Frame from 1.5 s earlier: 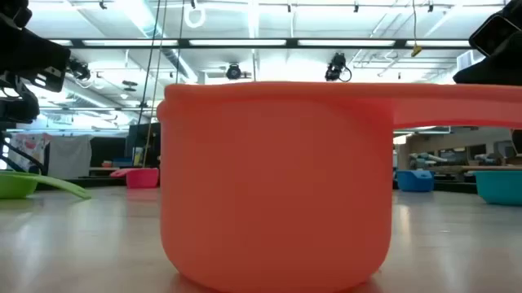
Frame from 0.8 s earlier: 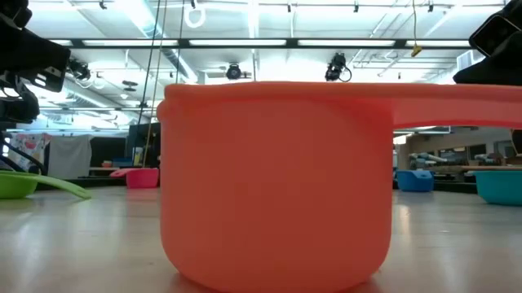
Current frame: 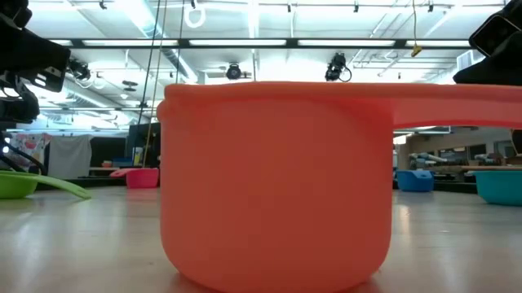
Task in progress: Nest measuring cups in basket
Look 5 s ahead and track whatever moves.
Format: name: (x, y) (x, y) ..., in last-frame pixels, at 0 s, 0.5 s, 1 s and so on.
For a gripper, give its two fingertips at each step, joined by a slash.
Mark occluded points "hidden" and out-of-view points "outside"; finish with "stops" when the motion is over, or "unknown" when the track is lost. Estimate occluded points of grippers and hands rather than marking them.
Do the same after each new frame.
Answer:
orange measuring cup: (290, 179) (290, 179) (290, 179) (290, 179) (290, 179) (290, 179) (290, 179) (290, 179) (290, 179) (290, 179) (285, 166)
robot's left gripper: (67, 51)/(66, 50) (68, 49)/(66, 48) (68, 28)/(67, 27) outside outside outside outside (226, 31)/(206, 20) (270, 82)/(260, 71) (269, 121)/(260, 107) (270, 153)/(262, 139)
robot's right gripper: (455, 80)/(453, 81) (455, 80)/(453, 81) (454, 77)/(453, 78) (454, 77)/(453, 78) (454, 76)/(453, 77) (454, 76)/(453, 77) (454, 75)/(453, 77) (453, 73)/(452, 74) (453, 71)/(452, 72) (452, 66)/(451, 67) (452, 65)/(451, 66)

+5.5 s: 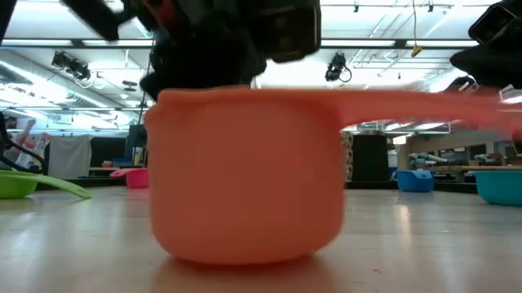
orange measuring cup: (265, 167) (268, 153) (294, 162) (279, 179) stops
robot's left gripper: (271, 200)/(263, 195) (288, 198)/(288, 198) (304, 193)/(304, 192) (313, 188)/(310, 186) (310, 177)/(304, 175) (298, 92)/(290, 79) (233, 90)/(221, 80) (189, 109)/(176, 100) (198, 91)/(187, 82) outside outside
robot's right gripper: (451, 62)/(450, 63) (451, 59)/(449, 60) (451, 59)/(449, 60) (451, 59)/(449, 60) (451, 59)/(449, 60) (450, 54)/(449, 56) (449, 49)/(448, 51) (449, 48)/(447, 49) (449, 48)/(447, 49) (448, 46)/(447, 47) (446, 24)/(445, 26)

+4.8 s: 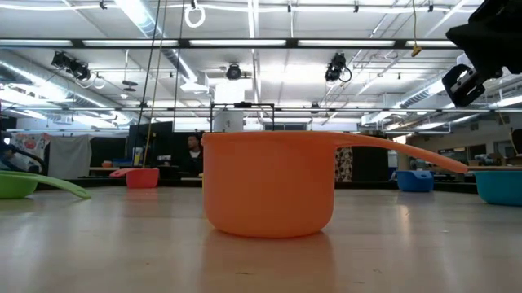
robot's left gripper: outside outside (68, 19)/outside (60, 26)/(38, 6) (62, 22)/(39, 2) (76, 24)/(56, 8) stops
robot's right gripper: (447, 35)/(446, 37) (446, 24)/(445, 25) (412, 27)/(411, 28) (406, 27)/(406, 27) (409, 22)/(409, 22) (410, 60)/(411, 60) (389, 92)/(392, 90) (382, 132)/(390, 131) (392, 163)/(400, 160) (396, 173)/(405, 170) (396, 174)/(405, 172)

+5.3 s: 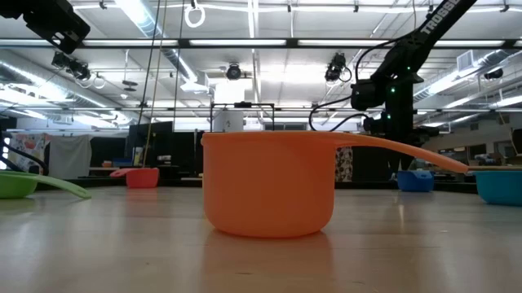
blue measuring cup: (416, 181) (416, 181) (416, 181) (417, 180) (410, 174) (393, 159) (369, 133) (346, 106) (311, 82) (275, 58) (277, 68)
robot's left gripper: (75, 25)/(56, 7) (75, 25)/(56, 7) (75, 25)/(56, 7) (75, 25)/(56, 7) (75, 25)/(56, 7) (83, 27)/(66, 10) stops
robot's right gripper: (395, 174)/(404, 172) (397, 175)/(406, 173) (396, 184)/(404, 182) (399, 183)/(400, 183) (400, 184)/(400, 184) (382, 159)/(382, 158) (365, 109)/(365, 109) (333, 69)/(333, 69) (284, 72)/(284, 73) (231, 35)/(232, 37) (237, 51)/(238, 53)

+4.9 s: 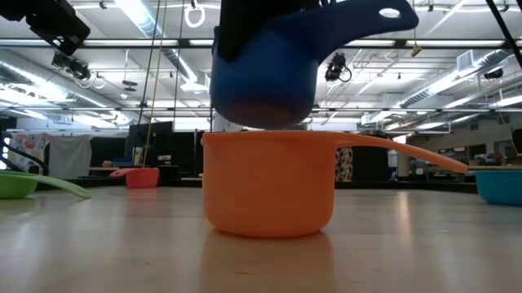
orange measuring cup: (279, 179) (279, 179) (287, 174) (301, 180) stops
blue measuring cup: (276, 69) (282, 64) (306, 96) (309, 105) (307, 119) (307, 145) (306, 160) (305, 168) stops
robot's left gripper: (82, 30)/(65, 13) (81, 30)/(64, 13) (82, 30)/(64, 13) (81, 30)/(64, 14) (81, 30)/(64, 14) (81, 30)/(64, 14) (81, 30)/(64, 14) (81, 33)/(64, 17) (82, 34)/(64, 19) (127, 31)/(125, 22) (138, 28)/(144, 25)
robot's right gripper: (237, 53)/(239, 55) (242, 48)/(244, 50) (261, 83)/(263, 84) (266, 93)/(272, 97) (262, 96)/(270, 102) (271, 104)/(278, 111) (277, 77)/(281, 86) outside/(300, 0) outside outside outside

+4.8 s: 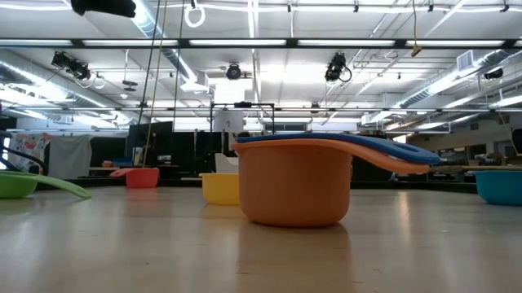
robot's left gripper: (137, 17)/(140, 12) (148, 55)/(155, 53) (146, 108)/(155, 107) (181, 100)/(189, 97) (158, 80)/(167, 78) (158, 91)/(167, 89) (175, 114)/(183, 114) (166, 133)/(175, 135) (144, 148)/(153, 151) (152, 152)/(161, 154) (154, 152)/(164, 154)

